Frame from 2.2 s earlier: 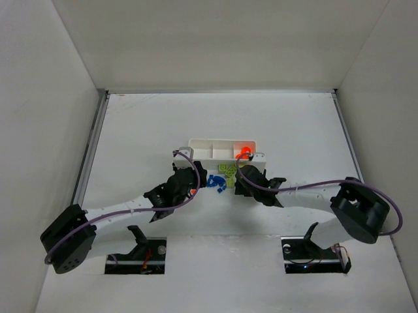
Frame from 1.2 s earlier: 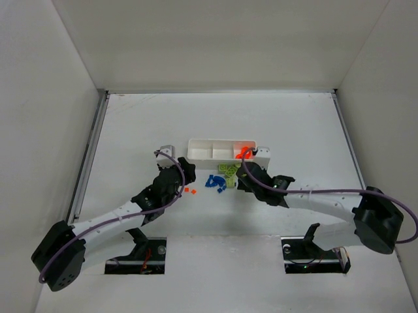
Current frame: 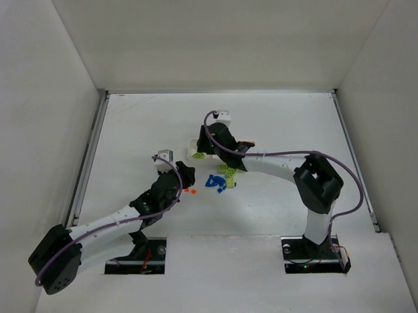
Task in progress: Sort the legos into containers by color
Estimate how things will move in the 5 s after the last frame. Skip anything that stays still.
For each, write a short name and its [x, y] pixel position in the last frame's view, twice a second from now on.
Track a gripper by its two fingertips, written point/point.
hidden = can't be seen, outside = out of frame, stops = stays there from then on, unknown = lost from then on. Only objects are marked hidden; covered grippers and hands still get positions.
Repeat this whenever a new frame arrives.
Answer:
robot's left gripper: [183, 169]/[193, 167] [219, 180]/[229, 184] [229, 182]/[237, 183] [226, 182]/[235, 183] [227, 182]/[234, 182] [226, 183]/[235, 184] [230, 179]/[237, 180] [217, 173]/[224, 173] [199, 158]/[206, 156] [199, 151]/[206, 150] [197, 148]/[208, 146]
robot's right gripper: [199, 142]/[211, 143] [239, 159]/[244, 160] [251, 166]/[257, 167] [252, 167]/[258, 169] [252, 168]/[258, 169] [249, 170]/[258, 172] [247, 170]/[259, 172] [235, 168]/[249, 168] [233, 166]/[245, 166] [236, 165]/[246, 166] [241, 164]/[251, 165]

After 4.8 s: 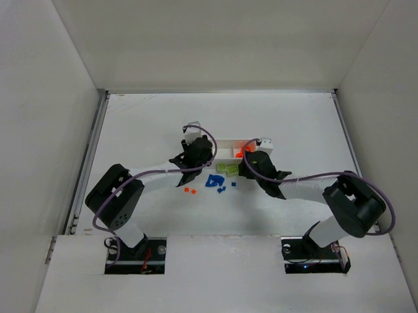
robot's left gripper: [198, 151]/[207, 149] [194, 156]/[204, 154] [182, 174]/[192, 172] [193, 178]/[203, 177] [210, 170]/[221, 170] [215, 168]/[225, 168] [217, 168]/[225, 168] [215, 167]/[223, 167] [202, 155]/[210, 153] [194, 152]/[201, 151] [190, 146]/[200, 143]
robot's right gripper: [240, 166]/[250, 167] [230, 160]/[240, 161] [202, 148]/[212, 147] [210, 152]/[217, 152] [244, 173]/[249, 174] [247, 175]/[253, 175] [247, 175]/[253, 175] [243, 177]/[254, 178] [232, 171]/[244, 172] [231, 165]/[241, 167] [232, 170]/[236, 170]

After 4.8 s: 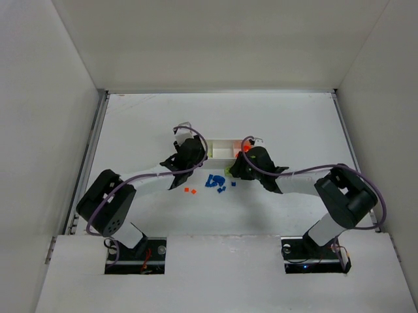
lime green studded brick: [229, 171] [229, 166] [216, 153] [205, 142] [208, 148] [208, 148] [208, 148] [208, 148] hidden hidden [208, 148]
robot's left gripper: [193, 151]/[203, 149] [187, 148]/[198, 145] [177, 167]/[186, 164] [178, 182]/[187, 181] [190, 184]/[200, 184] [214, 175]/[225, 175] [214, 175]/[226, 176] [216, 176]/[225, 177] [220, 161]/[227, 161] [215, 171]/[223, 171] [218, 172]/[222, 172]
robot's right gripper: [230, 170]/[238, 171] [232, 166]/[236, 166] [212, 143]/[217, 143] [204, 142]/[212, 143] [214, 147]/[220, 147] [241, 164]/[250, 165] [247, 167]/[258, 169] [246, 168]/[258, 170] stops

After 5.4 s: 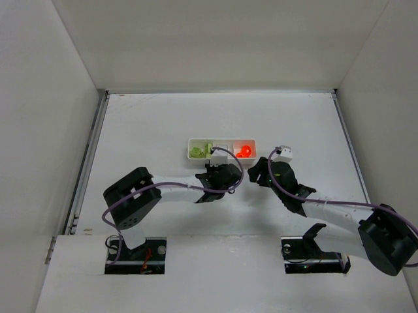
small blue lego: hidden [234, 184] [234, 184] hidden hidden hidden hidden hidden [221, 155] stops
robot's left gripper: [218, 173]/[220, 173] [221, 153]/[224, 153] [220, 148]/[227, 147] [204, 161]/[212, 160] [196, 170]/[204, 170] [198, 173]/[206, 173] [199, 180]/[208, 180] [200, 183]/[208, 184] [204, 185]/[210, 186] [206, 183]/[209, 184] [204, 174]/[208, 174]
robot's right gripper: [249, 170]/[260, 172] [249, 170]/[261, 172] [248, 172]/[257, 174] [232, 185]/[242, 185] [230, 183]/[239, 183] [233, 181]/[236, 181] [229, 151]/[232, 151] [219, 145]/[228, 145] [226, 162]/[234, 161] [230, 181]/[240, 180] [220, 193]/[227, 191]

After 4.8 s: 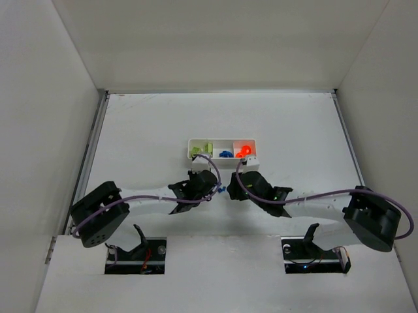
small blue lego: [219, 190] hidden [219, 190] [219, 190] hidden hidden hidden hidden hidden [231, 149] [231, 149]
robot's left gripper: [205, 181]/[209, 181] [209, 165]/[212, 165] [219, 154]/[224, 153] [205, 147]/[214, 146] [190, 169]/[198, 168] [191, 179]/[199, 178] [202, 182]/[210, 182] [207, 182]/[212, 182] [211, 182]/[217, 182] [213, 181]/[217, 181] [215, 156]/[219, 156]
robot's right gripper: [227, 188]/[236, 186] [218, 193]/[225, 191] [226, 197]/[234, 195] [221, 195]/[228, 194] [215, 191]/[223, 189] [219, 187]/[222, 187] [225, 150]/[227, 150] [222, 147]/[230, 147] [227, 150]/[235, 150] [230, 156]/[238, 156] [232, 176]/[238, 175]

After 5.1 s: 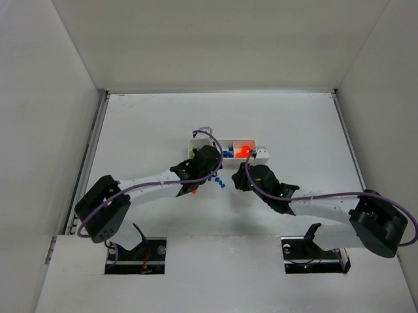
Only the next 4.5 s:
small blue lego: [223, 185] [223, 185] hidden hidden hidden hidden hidden [227, 155] stops
robot's left gripper: [216, 156]/[219, 156] [217, 151]/[224, 150] [198, 162]/[205, 161] [189, 176]/[197, 175] [192, 181]/[200, 181] [200, 179]/[209, 179] [206, 179]/[213, 179] [209, 177]/[212, 177] [213, 162]/[216, 162] [214, 153]/[222, 153]
robot's right gripper: [232, 176]/[238, 175] [226, 188]/[234, 186] [221, 188]/[229, 186] [220, 184]/[226, 183] [223, 183]/[225, 182] [224, 151]/[227, 151] [224, 151]/[233, 150] [226, 175]/[234, 174] [228, 184]/[236, 184] [226, 189]/[234, 188]

